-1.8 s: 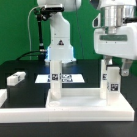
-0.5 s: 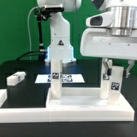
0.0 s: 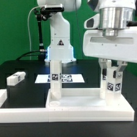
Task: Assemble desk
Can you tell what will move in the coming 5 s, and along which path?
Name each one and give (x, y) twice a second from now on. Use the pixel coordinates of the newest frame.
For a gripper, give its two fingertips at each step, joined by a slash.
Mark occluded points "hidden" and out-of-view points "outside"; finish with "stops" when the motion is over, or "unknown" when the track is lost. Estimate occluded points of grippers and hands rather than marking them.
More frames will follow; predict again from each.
gripper: (108, 75)/(117, 77) (107, 75)/(110, 77) (110, 75)/(108, 77) (111, 75)/(107, 78) (112, 74)/(106, 78) (101, 72)/(97, 75) (103, 74)/(100, 76) (60, 62)/(61, 62) (51, 62)/(60, 61) (15, 63)/(31, 63) (12, 63)/(29, 63)

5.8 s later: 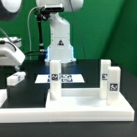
white desk leg: (16, 78) (16, 78) (16, 78) (16, 78) (19, 78) (21, 78) (16, 72) (20, 65) (25, 57) (21, 58) (29, 58)
gripper: (2, 71)/(16, 71) (1, 73)/(15, 72) (2, 74)/(16, 74) (8, 78)/(20, 78) (10, 79)/(19, 79) (12, 79)/(17, 79) (6, 74)/(12, 74) (9, 65)/(16, 65) (17, 49)/(25, 49) (13, 47)/(22, 47) (29, 35)/(39, 34)

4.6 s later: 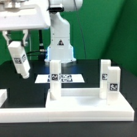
white desk leg: (19, 59) (32, 58) (46, 62) (55, 73) (53, 79) (54, 81) (53, 83) (52, 84) (53, 84) stops
gripper: (12, 47)/(21, 47) (34, 37)/(44, 36) (42, 46)/(52, 45) (52, 57)/(62, 57) (48, 61)/(59, 62) (50, 65)/(61, 65) (50, 65)/(61, 66) (49, 67)/(59, 68) (49, 68)/(60, 68) (43, 68)/(66, 70) (42, 65)/(65, 67)

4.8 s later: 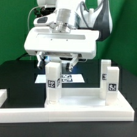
white desk leg: (53, 84) (53, 84) (53, 84) (53, 84) (51, 84) (45, 85) (44, 84) (44, 84) (44, 84) (45, 85) (48, 86)
white desk leg: (56, 80) (56, 80) (56, 80) (56, 80) (55, 80) (53, 80) stops
gripper: (43, 68)/(66, 70) (39, 58)/(62, 58) (48, 66)/(71, 66) (39, 66)/(62, 66) (43, 66)/(56, 66) (50, 68)/(50, 68) (52, 70)/(52, 70) (42, 56)/(53, 56) (32, 60)/(56, 60) (30, 69)/(54, 70) (39, 72)/(53, 73)

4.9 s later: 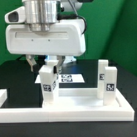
white desk leg: (48, 86) (47, 85) (50, 85) (54, 83) (55, 83) (55, 83) (56, 83) (55, 83) (53, 83) (52, 83) (51, 83)
white desk leg: (110, 86) (112, 86) (114, 86) stops
white desk top: (80, 100) (82, 100) (83, 100) stops
gripper: (37, 72)/(55, 73) (42, 72)/(50, 73) (51, 70)/(53, 73) (61, 70)/(58, 73) (58, 70)/(60, 75) (53, 70)/(65, 76) (49, 74)/(67, 77) (52, 75)/(59, 77) (53, 75)/(52, 76) (51, 76)/(59, 78) (47, 77)/(64, 79)

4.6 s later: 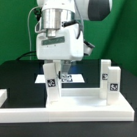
white desk leg: (52, 83) (51, 83) (50, 83) (50, 83) (50, 83) (50, 83) (51, 83) (54, 82) (55, 83) (55, 83) (55, 84)
gripper: (50, 76)/(62, 78) (46, 76)/(64, 78) (37, 67)/(58, 67) (46, 65)/(67, 64) (48, 69)/(69, 67) (42, 68)/(63, 68) (41, 70)/(64, 70) (45, 71)/(59, 71) (48, 71)/(55, 72) (49, 72)/(47, 74) (54, 71)/(52, 75)

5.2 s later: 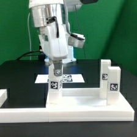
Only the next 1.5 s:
gripper: (54, 71)/(58, 75) (47, 73)/(66, 75) (50, 73)/(63, 74) (52, 73)/(55, 75)

